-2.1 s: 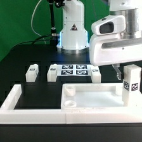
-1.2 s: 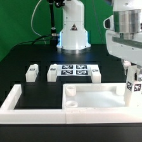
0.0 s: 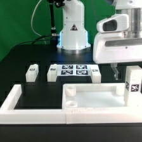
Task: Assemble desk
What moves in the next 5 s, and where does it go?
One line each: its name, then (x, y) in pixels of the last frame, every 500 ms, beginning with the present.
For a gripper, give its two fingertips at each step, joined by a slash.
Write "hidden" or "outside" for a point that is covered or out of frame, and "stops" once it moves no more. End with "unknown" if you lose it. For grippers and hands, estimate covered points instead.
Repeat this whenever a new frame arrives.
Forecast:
gripper: (122, 79)/outside (127, 80)/outside (127, 78)/(137, 81) (128, 77)/(133, 81) (130, 77)/(130, 81) (131, 77)/(130, 81) (141, 57)/(141, 63) outside (139, 55)/outside (130, 56)/outside (117, 62)/(135, 63)

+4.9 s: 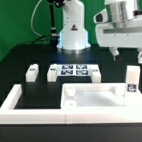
gripper: (119, 61)/(138, 62) (111, 64)/(131, 65) (93, 72)/(113, 70) (91, 73)/(110, 71) (91, 74)/(110, 73) (90, 74)/(108, 73) (89, 72)/(107, 72) (90, 73)/(108, 75) (87, 76)/(105, 77) (88, 76)/(104, 78) (92, 77)/(99, 77)

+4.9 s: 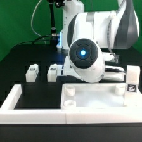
white desk leg: (94, 73) (92, 70) (86, 57) (87, 58) (86, 58) (80, 65) (74, 72) (71, 78) (70, 82) (69, 84) (69, 85)
gripper: (92, 77)/(99, 77) (91, 75)/(99, 76) (77, 59)/(86, 60) (84, 55)/(94, 56) (82, 54)/(92, 54) (71, 57)/(83, 56) (69, 59)/(80, 59) (66, 71)/(77, 71) (64, 72)/(75, 73) (63, 76)/(74, 77) (64, 76)/(74, 77)

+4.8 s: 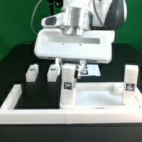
gripper: (64, 76)/(75, 77) (60, 76)/(78, 78) (57, 76)/(82, 78) (59, 72)/(83, 74) (57, 74)/(79, 76) (64, 75)/(73, 76) (68, 75)/(71, 78) (70, 75)/(71, 79) (71, 76)/(89, 80) (60, 78)/(84, 78) (66, 78)/(79, 78)

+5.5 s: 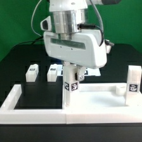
gripper: (72, 76)/(78, 79) (76, 77)/(77, 80) (69, 76)/(85, 81) (63, 77)/(87, 78) (69, 77)/(83, 78) (71, 76)/(79, 79) (76, 78)/(78, 82) (65, 77)/(82, 81) (58, 78)/(81, 80) (61, 79)/(78, 79) (63, 78)/(73, 80)

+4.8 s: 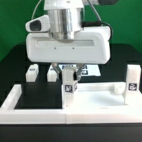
white desk leg: (132, 85) (133, 86) (133, 86) (133, 86) (133, 86) (134, 87) (130, 85) (128, 86) (127, 87) stops
white desk leg: (70, 87) (71, 87) (71, 88) (71, 88) (71, 88) (72, 88) (68, 87) (66, 88) (65, 88) stops
white desk top: (102, 96) (103, 97) (103, 97) (103, 97) (103, 97) (103, 97) (99, 95) (97, 96) (96, 96) stops
gripper: (63, 79)/(74, 79) (67, 77)/(71, 80) (70, 77)/(69, 80) (68, 76)/(82, 82) (64, 79)/(87, 80) (66, 80)/(80, 81) (70, 79)/(78, 81) (75, 80)/(75, 80) (84, 67)/(84, 67) (79, 65)/(92, 70) (86, 68)/(92, 74)

